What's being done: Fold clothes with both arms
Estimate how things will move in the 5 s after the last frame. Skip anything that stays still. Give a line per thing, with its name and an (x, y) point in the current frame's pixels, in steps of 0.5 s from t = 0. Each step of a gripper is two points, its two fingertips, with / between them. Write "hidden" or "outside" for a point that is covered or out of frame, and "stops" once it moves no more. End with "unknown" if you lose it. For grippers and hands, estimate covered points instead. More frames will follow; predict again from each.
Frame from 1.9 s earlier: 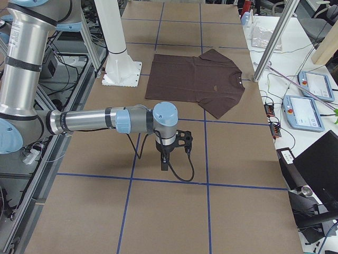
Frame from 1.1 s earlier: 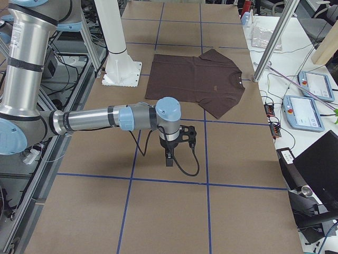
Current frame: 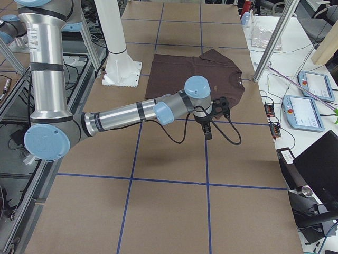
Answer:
robot's right gripper: (204, 121)/(208, 138) (223, 97)/(225, 111) (222, 101)/(223, 111) (216, 108)/(216, 116) (215, 111)/(216, 117) (217, 112)/(217, 118) (217, 114)/(217, 120) (218, 116)/(218, 117) (219, 117)/(219, 117) stops

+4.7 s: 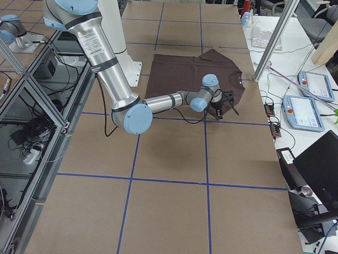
robot's left gripper: outside outside outside outside outside outside outside outside (209, 4)/(204, 8) (212, 24)/(211, 27) (214, 39)/(214, 42)
robot's right gripper: (221, 115)/(221, 119) (219, 115)/(219, 119) (218, 116)/(219, 119) (219, 115)/(219, 115) (222, 99)/(222, 99) (218, 88)/(218, 88) (219, 85)/(219, 89) (229, 78)/(229, 88) (232, 90)/(236, 103) (225, 111)/(231, 126) (222, 114)/(228, 129)

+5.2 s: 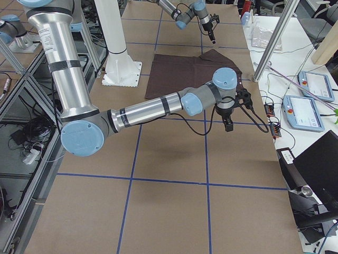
robot's left gripper: (214, 41)/(214, 44) (212, 46)/(213, 50) (212, 48)/(213, 51) (213, 49)/(213, 52) (213, 49)/(213, 52) (212, 50)/(212, 52) (214, 52)/(214, 52) (217, 55)/(217, 55) (216, 59)/(216, 60) (215, 58)/(215, 61) (205, 50)/(204, 55)
robot's right gripper: (222, 114)/(227, 129) (222, 114)/(227, 130) (221, 115)/(227, 131) (221, 115)/(227, 131) (222, 115)/(227, 130) (222, 115)/(227, 130) (222, 115)/(227, 130) (222, 114)/(227, 130) (222, 114)/(228, 130) (221, 113)/(226, 129) (206, 100)/(209, 115)

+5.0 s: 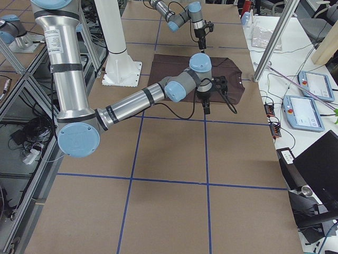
robot's left gripper: (205, 50)/(203, 55) (192, 45)/(190, 49) (173, 49)/(172, 53) (160, 51)/(160, 54) (156, 54)/(156, 56) stops
robot's right gripper: (206, 100)/(208, 114) (180, 88)/(178, 100) (159, 85)/(155, 97) (154, 84)/(150, 95) (154, 83)/(150, 94) (154, 83)/(150, 94) (154, 82)/(150, 93) (154, 81)/(150, 93) (154, 82)/(150, 92) (153, 82)/(149, 89) (150, 88)/(146, 94)

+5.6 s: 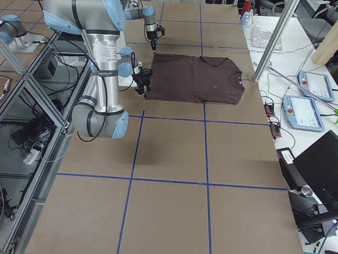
dark brown T-shirt: (195, 79) (195, 79) (195, 79) (195, 79) (191, 76) (187, 74) (189, 75) (190, 76) (192, 76) (194, 77) (195, 77)
robot's left gripper: (155, 56)/(155, 56) (155, 56)/(155, 56) (155, 55)/(155, 55) (155, 55)/(155, 55) (154, 53)/(154, 53) (147, 35)/(147, 35) (153, 29)/(153, 29) (173, 28)/(173, 29) (187, 35)/(187, 35) (201, 45)/(201, 45) (205, 51)/(205, 51)
robot's right gripper: (150, 91)/(146, 97) (149, 93)/(146, 99) (149, 94)/(146, 99) (149, 96)/(147, 98) (149, 93)/(149, 93) (142, 74)/(142, 74) (147, 66)/(146, 67) (167, 66)/(167, 66) (191, 74)/(190, 74) (204, 84)/(204, 84) (210, 92)/(210, 93)

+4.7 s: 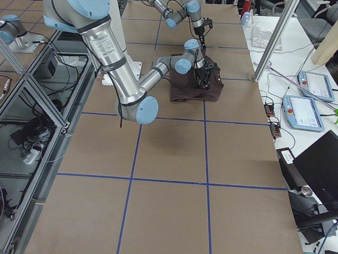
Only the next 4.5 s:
robot's left gripper: (204, 49)/(204, 49) (205, 52)/(205, 52) (205, 52)/(205, 52) (205, 51)/(205, 52) (202, 44)/(201, 49) (187, 45)/(186, 49) (176, 53)/(177, 55) (174, 55)/(174, 57) stops
robot's right gripper: (208, 88)/(208, 88) (210, 94)/(210, 94) (210, 96)/(210, 96) (211, 96)/(211, 97) (214, 89)/(212, 97) stops

